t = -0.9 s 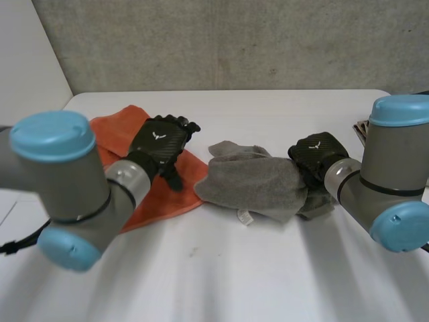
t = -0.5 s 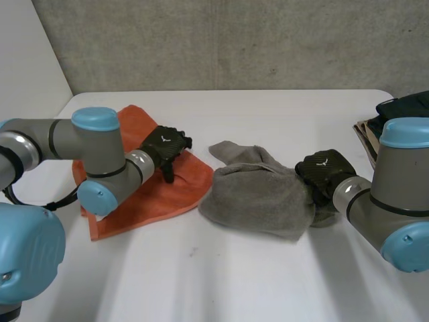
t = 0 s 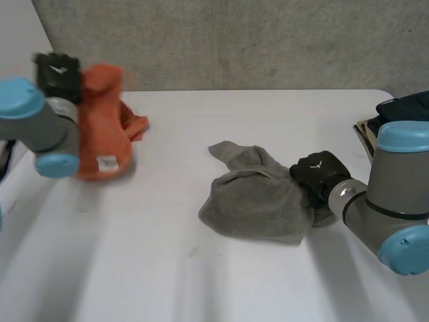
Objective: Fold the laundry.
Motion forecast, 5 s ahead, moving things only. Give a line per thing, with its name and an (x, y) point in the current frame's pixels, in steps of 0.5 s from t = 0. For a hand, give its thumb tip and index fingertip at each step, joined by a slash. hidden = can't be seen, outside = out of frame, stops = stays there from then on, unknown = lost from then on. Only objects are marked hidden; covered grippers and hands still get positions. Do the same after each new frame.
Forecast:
orange towel: (106, 124) (102, 143) (100, 154) stops
grey towel: (260, 196) (262, 202) (263, 206) (264, 207) (231, 57) (232, 106) (232, 154) (232, 174) (232, 174) (234, 169) (243, 161)
left robot hand: (84, 93)/(82, 72) (127, 150)/(137, 106) (181, 199)/(198, 143) (208, 205)/(217, 190) (172, 20)/(178, 8) (176, 79)/(193, 58) (181, 139)/(207, 109) (189, 164)/(215, 140) (191, 171)/(222, 140) (178, 152)/(204, 123) (140, 136)/(151, 117)
right robot hand: (314, 206)/(296, 180) (315, 203)/(281, 157) (326, 198)/(278, 153) (312, 180)/(292, 166) outside outside (316, 217)/(304, 201) (318, 217)/(306, 201) (321, 215)/(310, 200) (323, 213)/(312, 197) (361, 179)/(347, 162)

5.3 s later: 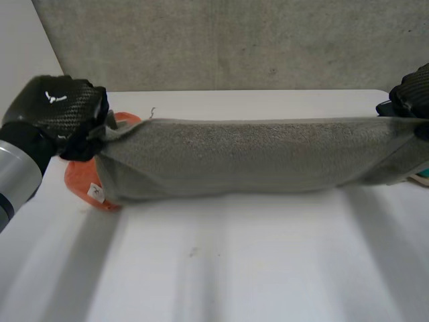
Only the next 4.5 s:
grey towel: (255, 157) (240, 97) (227, 73) (225, 171) (225, 176) (229, 183) (234, 189) (240, 193) (246, 197) (249, 200)
left robot hand: (98, 145)/(105, 127) (101, 101)/(105, 83) (106, 101)/(112, 75) (118, 235)/(138, 177) (109, 208)/(135, 169) (92, 226)/(115, 193) (86, 240)/(106, 212) (97, 246)/(113, 221) (108, 252)/(120, 230) (114, 256)/(125, 236)
right robot hand: (417, 131)/(397, 114) (383, 88)/(371, 71) (354, 82)/(348, 66) (346, 195)/(335, 182) (345, 203)/(334, 189) (374, 223)/(358, 208) (389, 231)/(370, 214) (382, 219)/(365, 202) (375, 206)/(360, 190) (371, 199)/(357, 182)

